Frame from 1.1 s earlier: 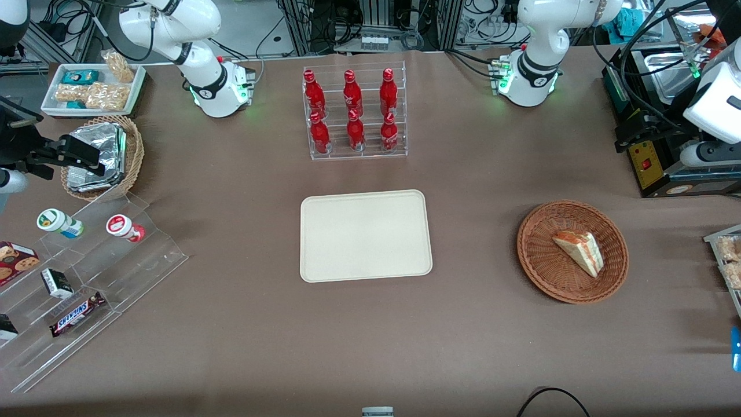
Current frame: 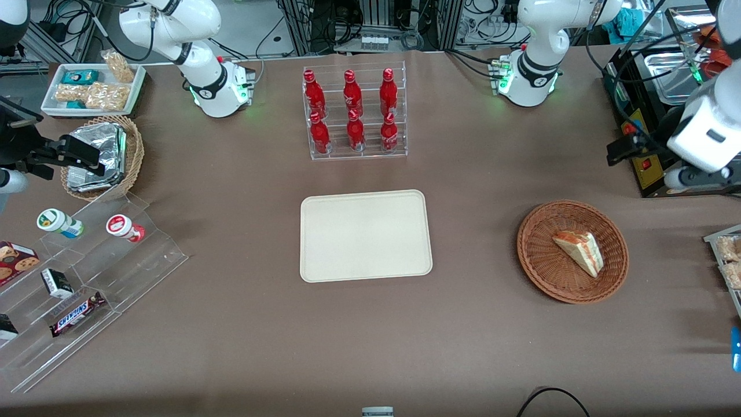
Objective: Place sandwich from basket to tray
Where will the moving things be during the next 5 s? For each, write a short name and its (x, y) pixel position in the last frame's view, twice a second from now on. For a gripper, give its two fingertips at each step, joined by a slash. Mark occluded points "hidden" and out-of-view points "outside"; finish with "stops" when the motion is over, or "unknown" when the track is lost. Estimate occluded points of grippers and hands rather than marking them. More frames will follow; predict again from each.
triangular sandwich: (581, 250) (581, 250) (581, 250) (581, 250) (570, 249) (506, 246) (442, 242) (391, 238) (369, 236) stops
gripper: (611, 162)/(658, 157) (596, 210)/(634, 204) (586, 236)/(617, 223) (577, 249)/(599, 231) (578, 246)/(588, 238) (546, 236)/(552, 234) (446, 229)/(451, 228) (384, 226)/(389, 225) (366, 224)/(371, 224) (353, 226)/(369, 223) (379, 223)/(414, 214)

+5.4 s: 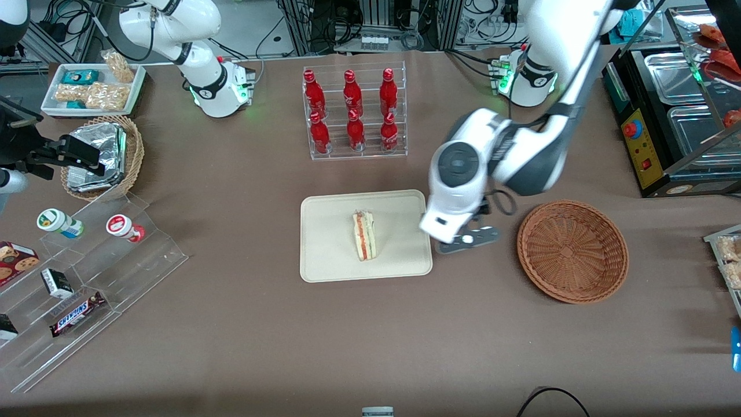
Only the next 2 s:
gripper: (439, 228)/(473, 218) (498, 214)/(536, 209) (533, 182)/(575, 183) (605, 154)/(652, 157) unknown

